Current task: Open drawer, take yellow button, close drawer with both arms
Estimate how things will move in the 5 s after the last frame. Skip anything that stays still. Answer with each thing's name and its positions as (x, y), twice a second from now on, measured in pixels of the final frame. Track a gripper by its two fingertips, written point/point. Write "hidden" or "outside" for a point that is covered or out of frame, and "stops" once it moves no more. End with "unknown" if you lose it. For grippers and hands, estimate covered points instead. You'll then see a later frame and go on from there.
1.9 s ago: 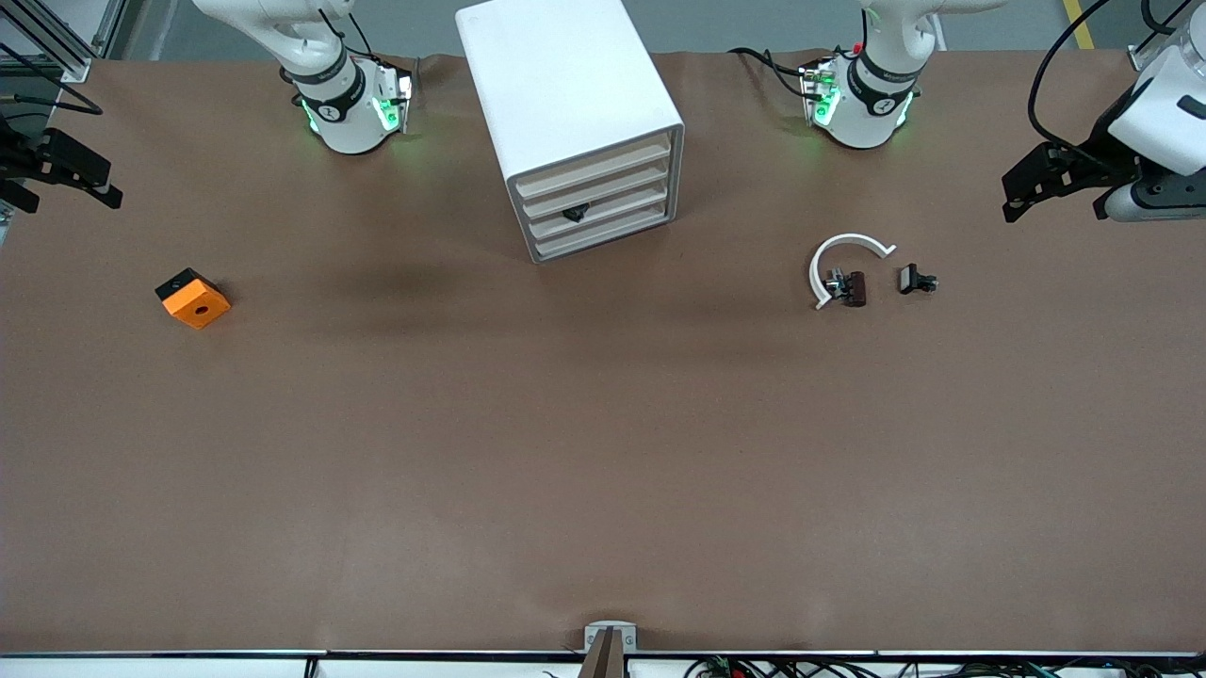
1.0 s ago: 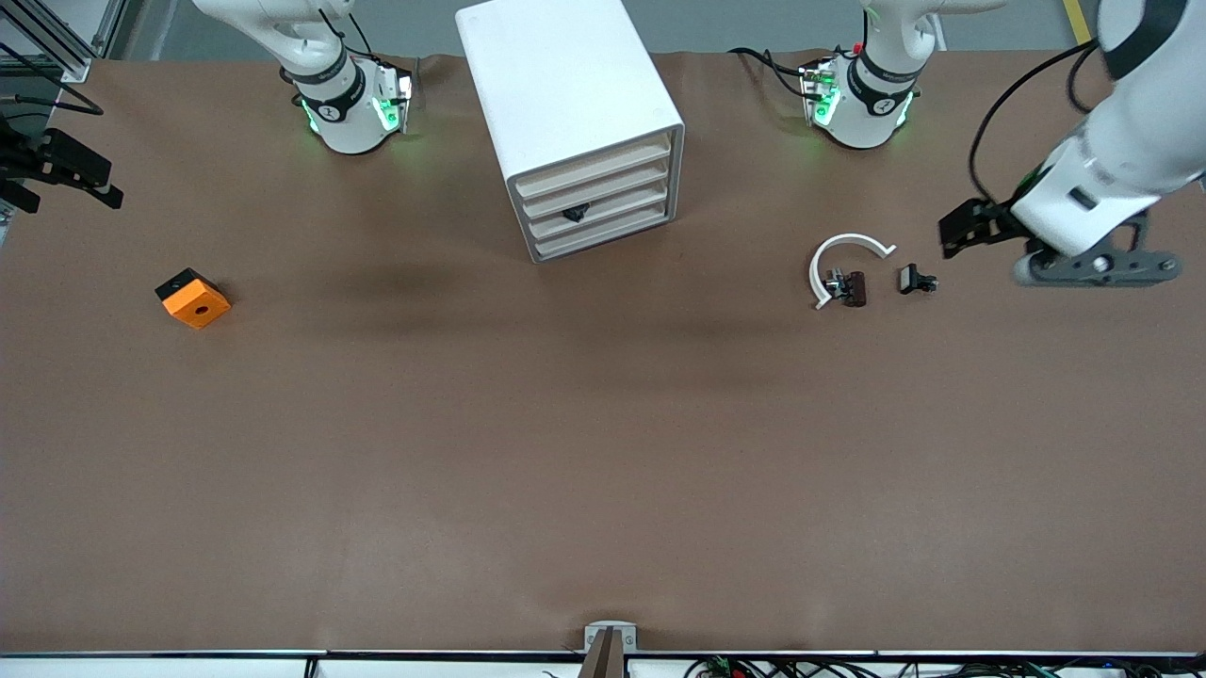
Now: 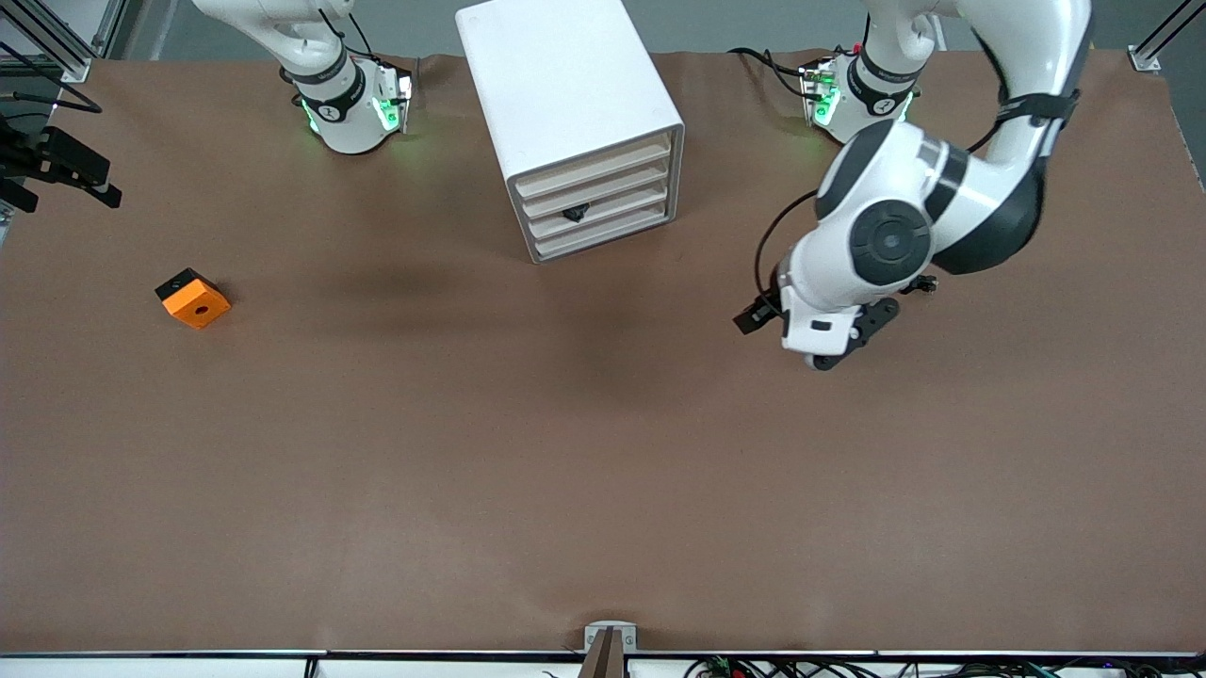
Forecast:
white top drawer: (569, 87) (569, 87) (569, 87) (569, 87) (569, 87) (569, 87) (569, 87) (569, 88) (584, 139) (599, 184) (608, 207)
yellow button with black body: hidden hidden hidden hidden hidden hidden hidden hidden (594, 179) (601, 205) (610, 226)
robot's left gripper: (747, 315)/(793, 276) (707, 310)/(731, 260) (696, 296)/(705, 243) (652, 259)/(658, 207) (621, 239)/(618, 195) (605, 207)/(603, 176) (595, 178)/(593, 157) (590, 163)/(589, 158) (605, 208)/(604, 204) (615, 254)/(614, 249) (625, 301)/(620, 285)
robot's right gripper: (38, 206)/(116, 202) (49, 241)/(125, 238) (95, 284)/(165, 280) (93, 283)/(162, 280) (85, 282)/(154, 280) (85, 280)/(153, 280) (88, 280)/(156, 281) (102, 278)/(168, 284) (189, 273)/(254, 287) (319, 248)/(379, 273) (461, 203)/(512, 236)

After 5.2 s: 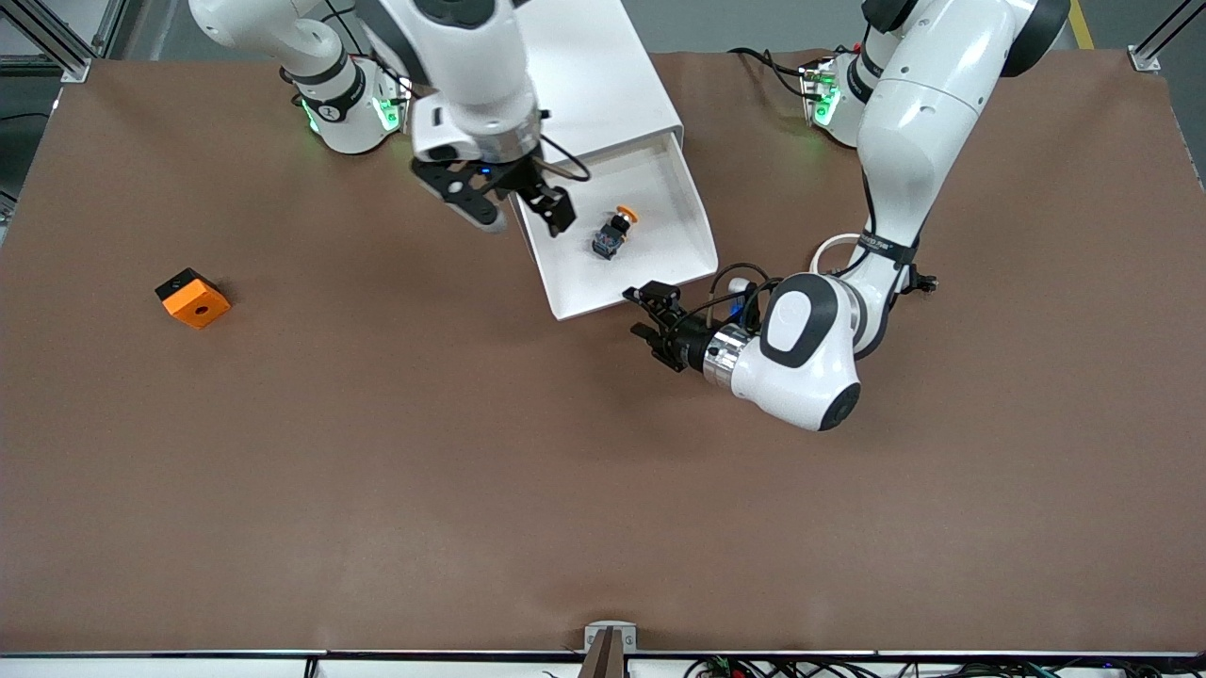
white top drawer: (610, 213) (612, 216) (612, 217) (612, 217) (612, 217) (612, 217) (612, 217) (612, 217) (612, 217) (600, 178) (578, 112)
yellow button with black body: (612, 232) (616, 235) hidden hidden hidden hidden hidden hidden (484, 296) (429, 323) (334, 372)
robot's left gripper: (634, 324)/(626, 294) (664, 362)/(651, 314) (704, 393)/(702, 338) (734, 396)/(743, 338) (719, 382)/(753, 332) (705, 365)/(753, 328) (683, 359)/(732, 330) (673, 347)/(722, 324) (666, 334)/(716, 312) (643, 292)/(694, 275) (608, 225)/(659, 210)
robot's right gripper: (507, 196)/(556, 230) (558, 203)/(604, 236) (575, 218)/(621, 250) (589, 234)/(635, 265) (591, 233)/(638, 262) (593, 233)/(640, 260) (605, 244)/(627, 256) (604, 246)/(626, 257) (528, 285)/(553, 294) (386, 350)/(414, 353) (304, 398)/(331, 400)

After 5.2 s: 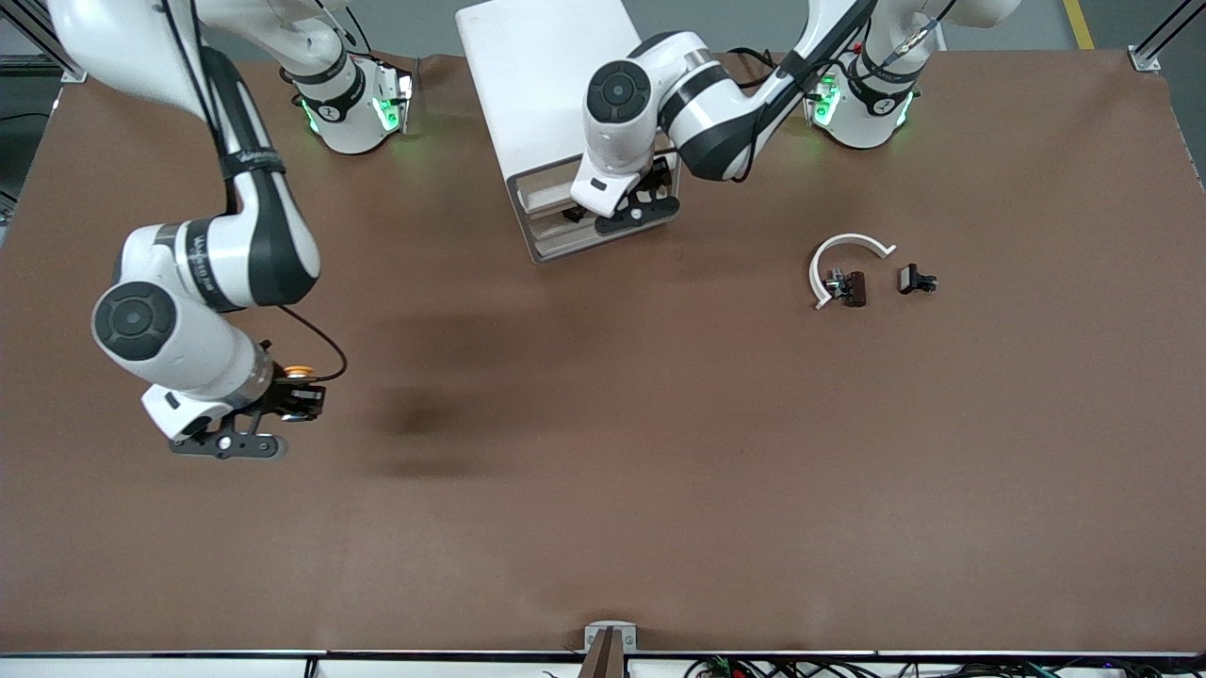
yellow button with black body: (298, 390) (261, 394) (235, 399) (238, 407) stops
robot's left gripper: (596, 204)/(645, 190) (588, 191)/(638, 176) (630, 255)/(678, 230) (737, 350)/(781, 315) (877, 404)/(926, 370) (997, 373)/(1065, 352) (1040, 298)/(1127, 280) (1075, 220)/(1162, 216) (1031, 185)/(1116, 185) (1025, 193)/(1107, 191) (1025, 194)/(1107, 189)
robot's right gripper: (283, 411)/(310, 412) (206, 416)/(230, 417) (227, 414)/(248, 414) (228, 421)/(249, 421) (219, 423)/(247, 425) (159, 421)/(213, 414) (117, 368)/(181, 362) (81, 346)/(153, 339) (80, 318)/(155, 312) (53, 274)/(131, 270) (54, 236)/(130, 238)

